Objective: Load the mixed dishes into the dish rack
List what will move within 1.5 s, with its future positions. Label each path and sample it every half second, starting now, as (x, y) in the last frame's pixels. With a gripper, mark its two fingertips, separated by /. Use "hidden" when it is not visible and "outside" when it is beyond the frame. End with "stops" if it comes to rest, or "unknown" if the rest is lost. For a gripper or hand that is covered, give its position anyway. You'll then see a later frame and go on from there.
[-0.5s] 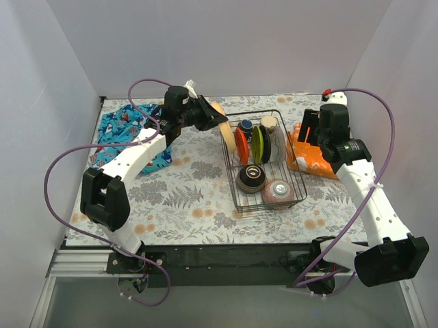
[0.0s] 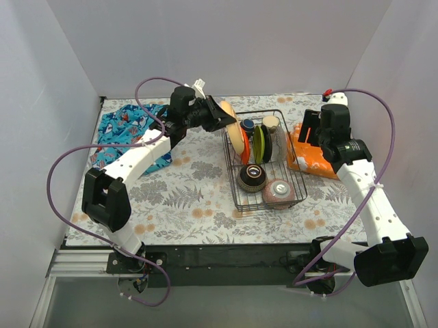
tan plate: (232, 128) (232, 131) (234, 136) (235, 142)
robot's left gripper: (234, 121)/(236, 120) (234, 124)/(236, 123) (226, 135)/(242, 124) (199, 101)/(221, 100)
robot's right gripper: (304, 132)/(325, 135) (304, 135)/(324, 138) (300, 135)/(325, 139) (306, 144)/(332, 145)

